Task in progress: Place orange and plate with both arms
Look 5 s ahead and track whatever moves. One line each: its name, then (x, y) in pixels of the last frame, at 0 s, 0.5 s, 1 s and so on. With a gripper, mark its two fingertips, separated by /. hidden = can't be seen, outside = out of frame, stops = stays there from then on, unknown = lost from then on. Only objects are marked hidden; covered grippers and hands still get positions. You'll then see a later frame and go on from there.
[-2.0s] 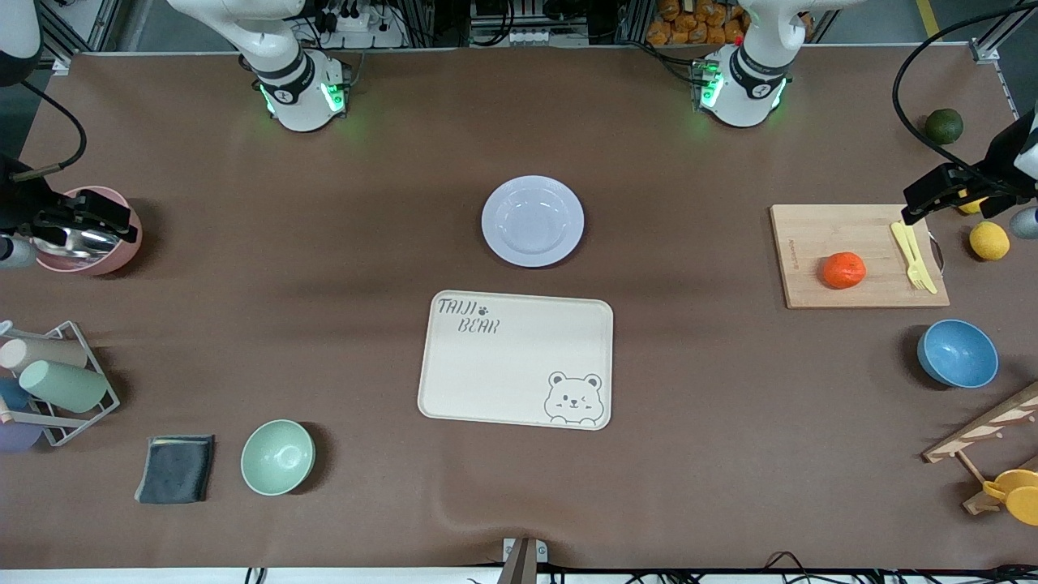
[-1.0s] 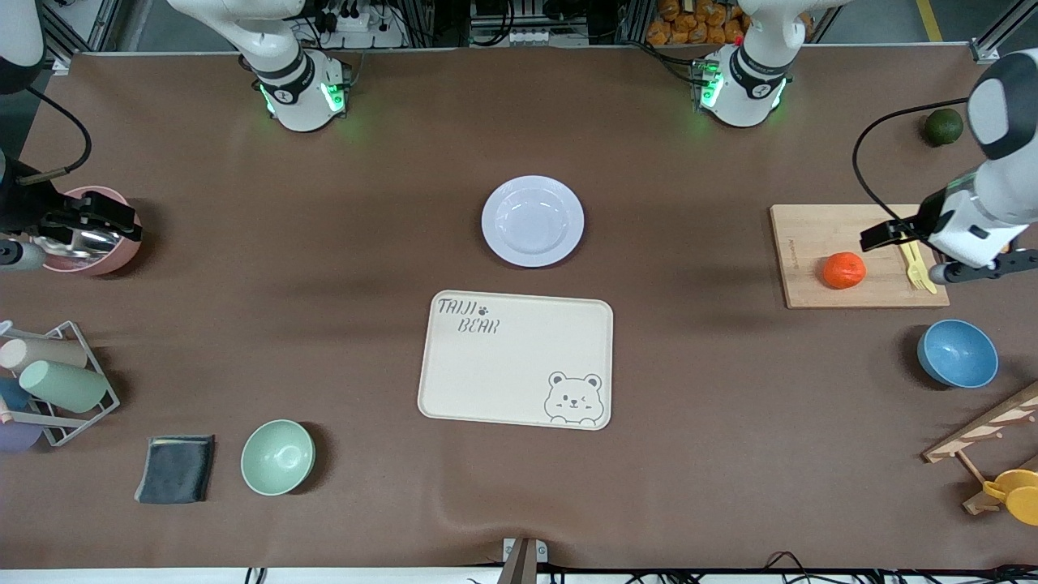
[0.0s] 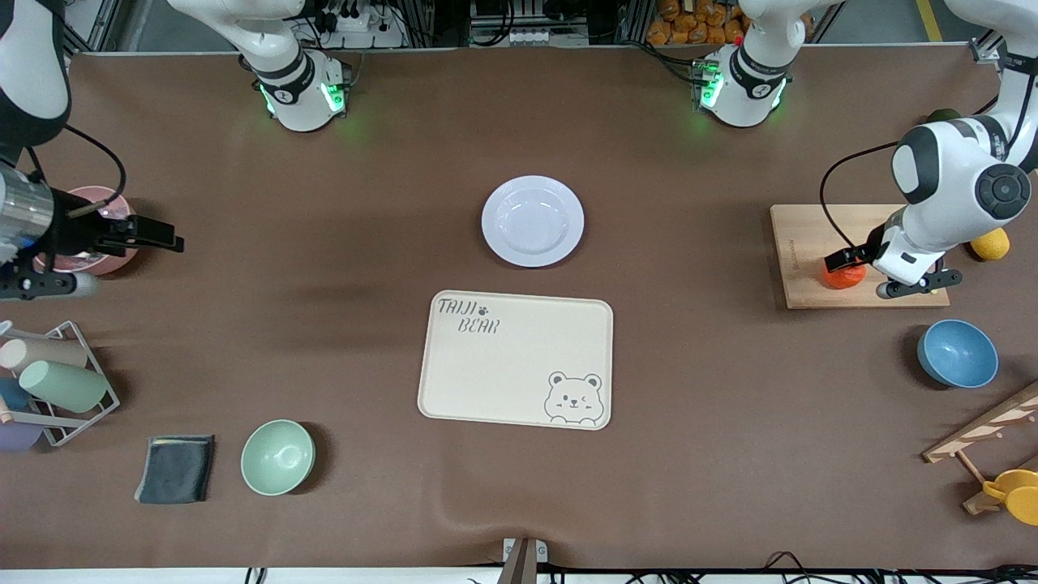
orange: (842, 269) (842, 269) (842, 269) (843, 271) (836, 281) (816, 305) hidden hidden hidden (534, 217) (532, 217)
robot's left gripper: (832, 269)/(875, 259) (823, 276)/(864, 267) (832, 274)/(874, 266) (826, 273)/(866, 265) (837, 281)/(870, 278) (793, 305)/(829, 304) (657, 284)/(693, 279) (567, 249)/(601, 239) (516, 231)/(545, 219) (521, 226)/(548, 213) (513, 224)/(547, 207)
robot's right gripper: (129, 251)/(182, 246) (170, 258)/(215, 253) (200, 259)/(240, 255) (233, 258)/(266, 256) (272, 259)/(297, 256) (301, 254)/(317, 251) (345, 249)/(358, 245) (379, 254)/(392, 247) (407, 254)/(420, 245) stops

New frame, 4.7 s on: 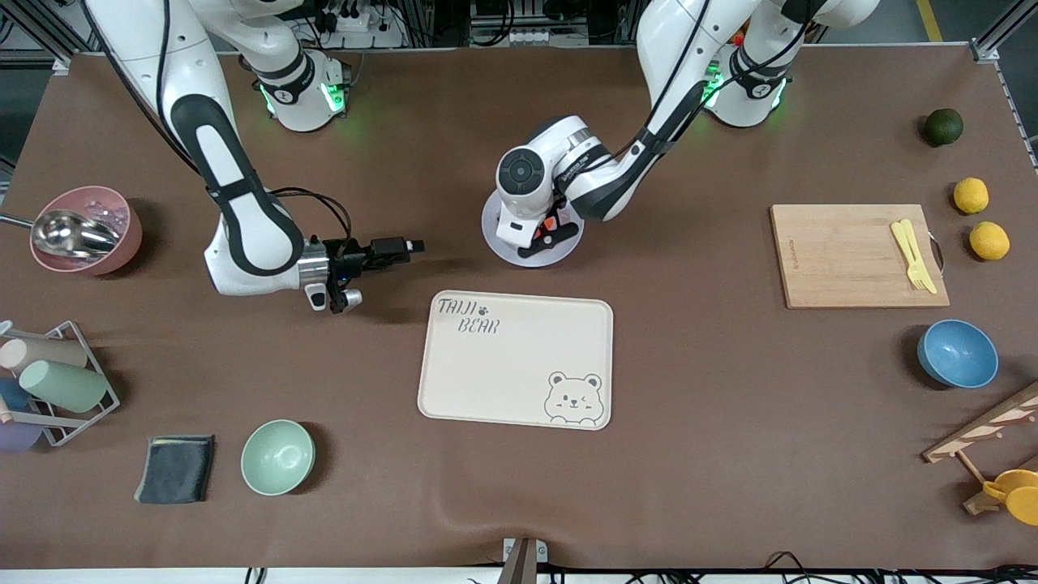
orange: (534, 217) (531, 217) (529, 217) (529, 217) (529, 217) (529, 217) (532, 217) (543, 220) (548, 232) (552, 246) (544, 285)
white plate: (532, 221) (532, 221) (532, 221) (532, 221) (532, 221) (532, 221) (536, 221) (544, 219) (543, 227) (540, 237) (530, 272)
robot's left gripper: (521, 225)/(548, 212) (511, 227)/(546, 207) (556, 230)/(598, 205) (673, 264)/(722, 240) (788, 284)/(847, 268) (916, 255)/(989, 249) (928, 214)/(1000, 211) (925, 213)/(996, 209) (917, 204)/(988, 200) (920, 198)/(992, 194) (919, 192)/(989, 188)
robot's right gripper: (411, 255)/(424, 245) (410, 255)/(424, 244) (425, 253)/(438, 242) (455, 247)/(470, 236) (476, 239)/(491, 230) (483, 236)/(497, 228) (497, 229)/(508, 224) (507, 227)/(510, 226) (513, 227)/(514, 227) (508, 233)/(509, 233) (486, 268)/(486, 268)

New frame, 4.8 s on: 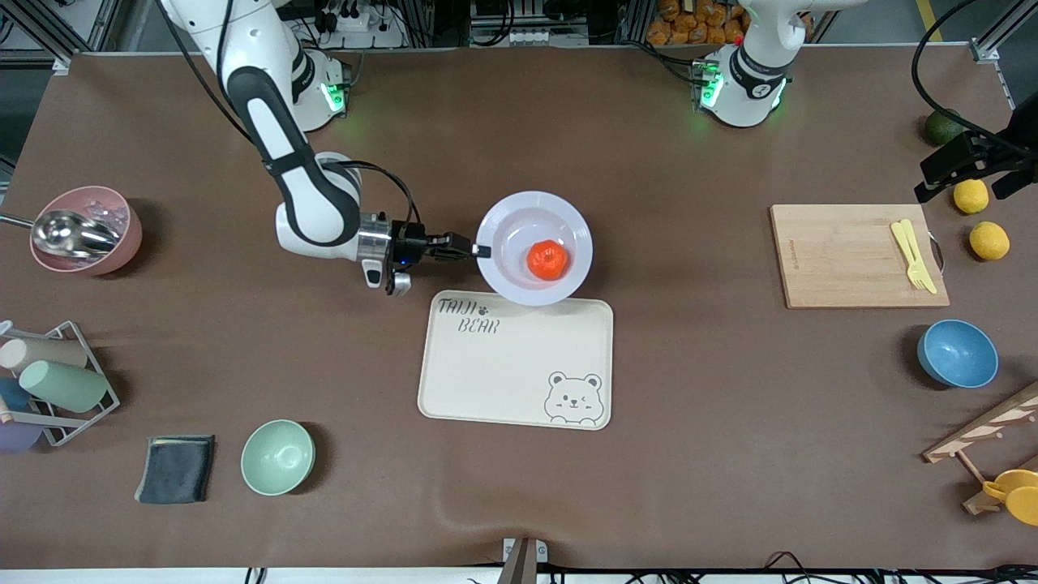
orange: (548, 260) (540, 311) (534, 358) stops
white plate: (534, 248) (526, 297) (522, 343) (522, 349) stops
robot's right gripper: (492, 251)/(493, 251) (483, 293)/(484, 292) (481, 339)/(482, 338) (481, 347)/(482, 347) (474, 348)/(482, 348) (468, 347)/(480, 349) (464, 343)/(477, 347) (433, 338)/(449, 342) (354, 319)/(376, 322) (284, 310)/(318, 313) (218, 305)/(255, 302)

